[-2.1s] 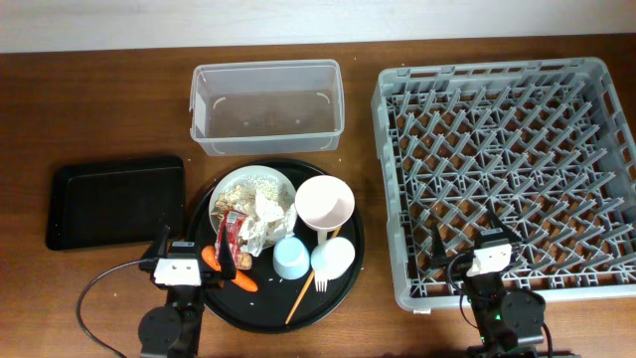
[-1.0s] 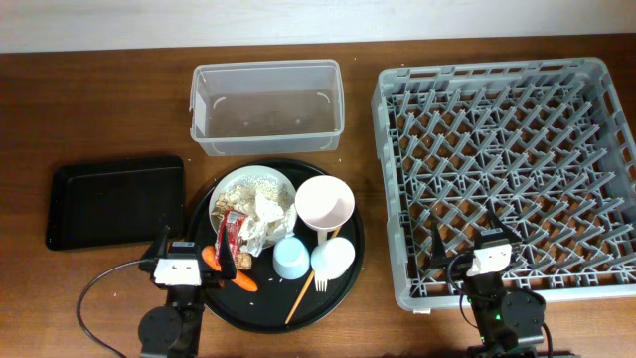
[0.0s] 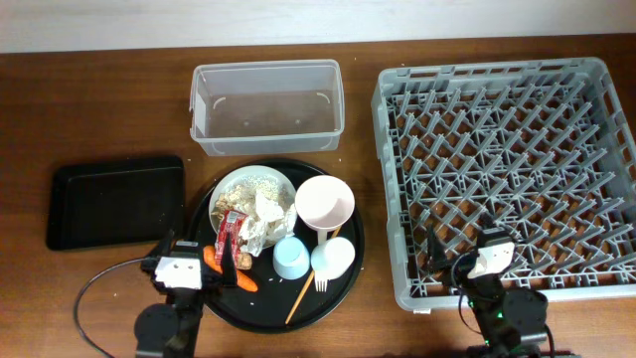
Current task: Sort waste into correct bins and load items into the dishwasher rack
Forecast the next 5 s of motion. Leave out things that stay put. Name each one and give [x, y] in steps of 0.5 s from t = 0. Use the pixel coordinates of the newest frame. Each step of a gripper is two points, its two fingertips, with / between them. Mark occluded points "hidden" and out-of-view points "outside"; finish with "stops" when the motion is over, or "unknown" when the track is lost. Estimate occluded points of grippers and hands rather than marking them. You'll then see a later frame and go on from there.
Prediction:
white cup: [333, 258] [333, 258] [333, 258] [335, 261] [508, 203] [586, 203] [593, 233] stops
light blue cup: [291, 258] [291, 258] [291, 258] [290, 258] [290, 259] [290, 259] [290, 259] [290, 259] [290, 259] [291, 259] [304, 240]
robot's left gripper: [173, 230]/[227, 233] [160, 240]/[219, 243] [161, 241]/[219, 245] [161, 241]/[219, 245] [161, 241]/[219, 245] [161, 241]/[219, 245] [161, 241]/[219, 245] [160, 240]/[219, 244] [139, 261]/[195, 248] stops
robot's right gripper: [430, 227]/[479, 216] [422, 210]/[470, 200] [329, 259]/[369, 236] [326, 264]/[352, 252] [470, 156]/[502, 163] [616, 209]/outside [578, 204]/[616, 245] [504, 177]/[552, 202] [352, 215]/[398, 201] [274, 266]/[313, 236] [280, 260]/[302, 245]

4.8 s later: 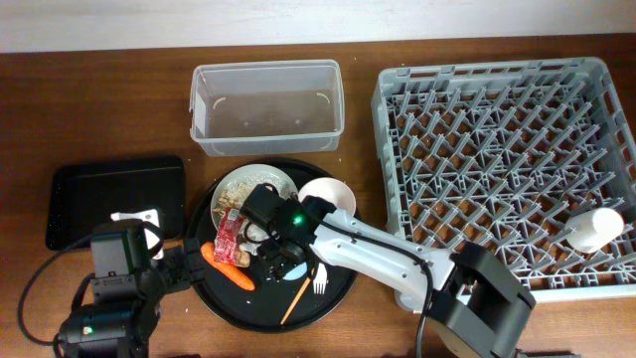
light blue cup: [291, 261] [324, 209] [566, 188] [563, 198] [559, 208] [558, 210] [558, 210] [558, 210] hidden hidden hidden
pink bowl: [326, 205] [326, 205] [326, 205] [326, 205] [326, 205] [328, 207] [433, 146] [591, 71] [591, 96] [582, 93] [561, 106]
robot's right gripper: [273, 264]/[302, 243] [323, 206]/[351, 196] [567, 168]/[592, 185] [554, 179]/[594, 206] [416, 169]/[458, 165] [341, 207]/[360, 201] [420, 118]/[421, 118] [625, 94]/[625, 94] [584, 100]/[585, 100] [596, 88]/[598, 88] [538, 97]/[549, 94]

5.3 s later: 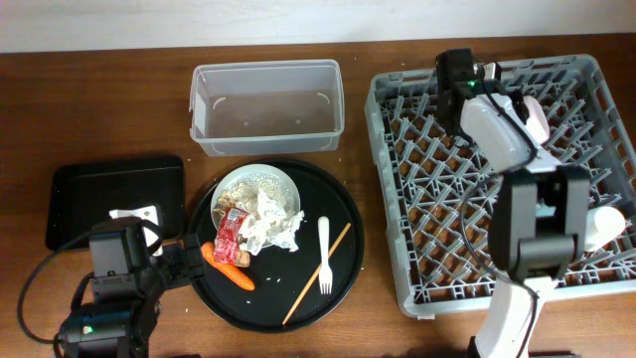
red wrapper: [230, 235] [228, 192] [227, 150] hidden [256, 130] [253, 131] [248, 132] [244, 133] hidden hidden hidden
small crumpled napkin: [269, 207] [269, 207] [269, 207] [269, 207] hidden hidden hidden [216, 121] hidden hidden hidden
large crumpled napkin: [269, 229] [268, 228] [268, 228] [267, 228] [267, 228] [269, 230] [271, 233] [274, 224] [275, 173] [277, 121] [274, 125]
robot's left gripper: [138, 257]/[194, 244] [168, 225]/[220, 218] [233, 233]/[233, 233] [231, 109]/[232, 109] [243, 185]/[289, 188] [268, 208]/[268, 208] [233, 92]/[280, 95] [275, 227]/[314, 237] [282, 215]/[302, 221] [275, 94]/[275, 94] [209, 150]/[263, 159]
robot's right gripper: [490, 123]/[527, 114] [422, 186]/[472, 182] stops

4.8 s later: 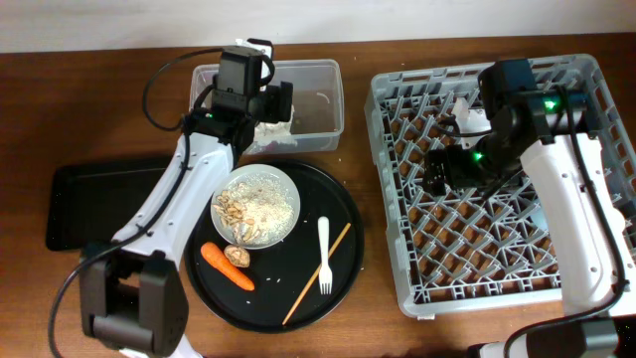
orange carrot: [227, 266] [227, 266] [227, 266] [224, 267] [213, 268] [121, 220] [98, 211] stops
grey plate: [255, 206] [255, 206] [255, 206] [255, 206] [254, 207] [253, 207] [253, 207] [253, 207] [256, 206] [255, 210] [246, 218]
rice and food scraps: [253, 207] [253, 207] [253, 207] [253, 207] [253, 209] [252, 210] [252, 210] [252, 210] [254, 210] [253, 214] [244, 222]
brown walnut-like scrap: [237, 256] [237, 256] hidden hidden [240, 260] [240, 260] [240, 260] [240, 260] [240, 258] [240, 261] [238, 269]
robot's left gripper: [237, 84]/[283, 90] [197, 223]/[253, 213] [204, 284]/[250, 261] [221, 289]/[246, 275] [225, 292]/[232, 288] [114, 211]/[118, 204] [136, 173]/[177, 143] [296, 192]/[330, 194] [298, 209]/[313, 208] [303, 210]/[303, 210] [288, 217]/[288, 217]

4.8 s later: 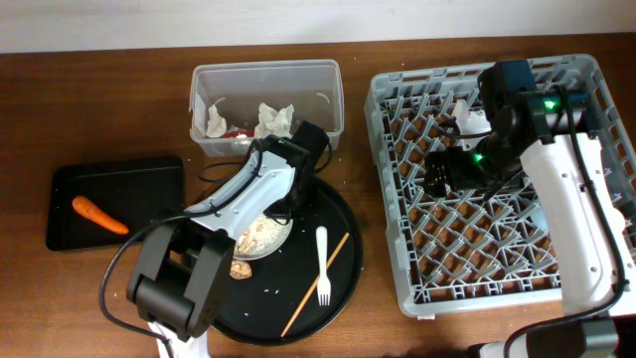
grey plate: [249, 217] [240, 219] [227, 203] [160, 185] [152, 171] [142, 163] [167, 173] [236, 208] [280, 234] stops
rice and food scraps: [247, 221] [238, 223] [225, 207] [156, 194] [142, 202] stops
robot's left gripper: [293, 215]/[293, 215] [283, 217]/[283, 217] [271, 196]/[271, 196] [194, 157]/[194, 157] [166, 144]/[166, 144] [131, 142]/[131, 142] [141, 149]/[141, 149] [296, 197]/[296, 197] [306, 231]/[327, 236] [135, 245]/[182, 215] [119, 253]/[164, 218]
robot's right gripper: [425, 190]/[476, 186] [425, 190]/[476, 186] [426, 192]/[476, 189] [427, 196]/[477, 192] [427, 197]/[478, 193] [427, 197]/[478, 194] [430, 201]/[481, 197] [430, 201]/[481, 197] [430, 201]/[482, 198] [336, 210]/[379, 191] [305, 226]/[325, 217]

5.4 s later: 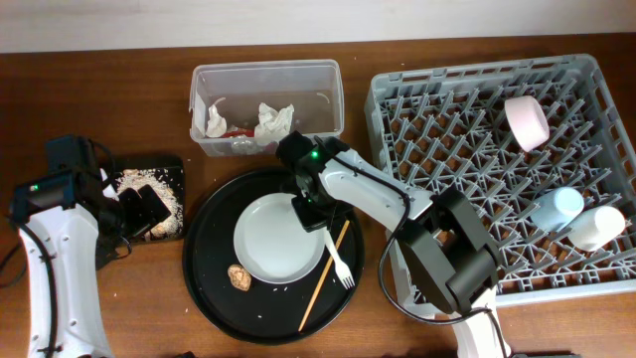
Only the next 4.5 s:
grey plate: [279, 238] [433, 109] hidden hidden [454, 109] [454, 109] [454, 109] hidden [454, 109] [454, 109]
brown walnut-like scrap: [240, 276] [240, 276] [240, 276] [240, 276] [240, 276] [239, 279] hidden [140, 226] stops
robot's left gripper: [119, 253]/[164, 218] [119, 253]/[164, 218] [119, 253]/[164, 218] [119, 252]/[163, 217] [194, 272]/[240, 249] [225, 286]/[256, 270] [193, 217]/[204, 210] [99, 237]/[125, 204] [112, 265]/[145, 224] [111, 265]/[145, 224]
robot's right gripper: [319, 224]/[320, 224] [518, 101]/[519, 101] [526, 118]/[526, 118] [428, 144]/[454, 143] [410, 171]/[453, 169] [410, 173]/[453, 171] [411, 174]/[454, 172] [401, 176]/[459, 174] [312, 241]/[359, 222] [333, 283]/[366, 268]

